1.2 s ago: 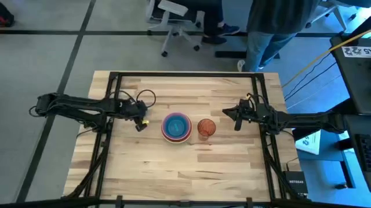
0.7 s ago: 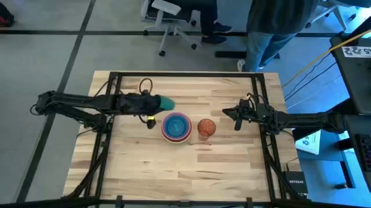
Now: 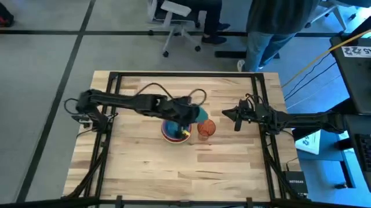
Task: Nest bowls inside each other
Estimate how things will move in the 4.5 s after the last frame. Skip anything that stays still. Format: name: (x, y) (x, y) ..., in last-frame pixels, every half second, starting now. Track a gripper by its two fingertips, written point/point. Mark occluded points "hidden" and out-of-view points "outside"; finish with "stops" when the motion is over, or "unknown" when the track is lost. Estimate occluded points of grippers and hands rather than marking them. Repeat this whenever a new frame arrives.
teal cup: (199, 114) (202, 127) (202, 126) (201, 128) stops
left gripper: (198, 117)/(198, 113) (201, 128)/(202, 125) (200, 127)/(202, 123) (200, 128)/(202, 123) (193, 119)/(194, 116) (174, 109)/(174, 108) (151, 111)/(151, 109) (143, 112)/(143, 111) stops
right gripper: (221, 111)/(221, 113) (221, 112)/(221, 113) (221, 112)/(221, 113) (221, 112)/(221, 113) (221, 112)/(221, 114) (222, 115)/(222, 116) (222, 119)/(222, 121) (223, 127)/(224, 128) (227, 127)/(227, 129) (229, 124)/(230, 126)

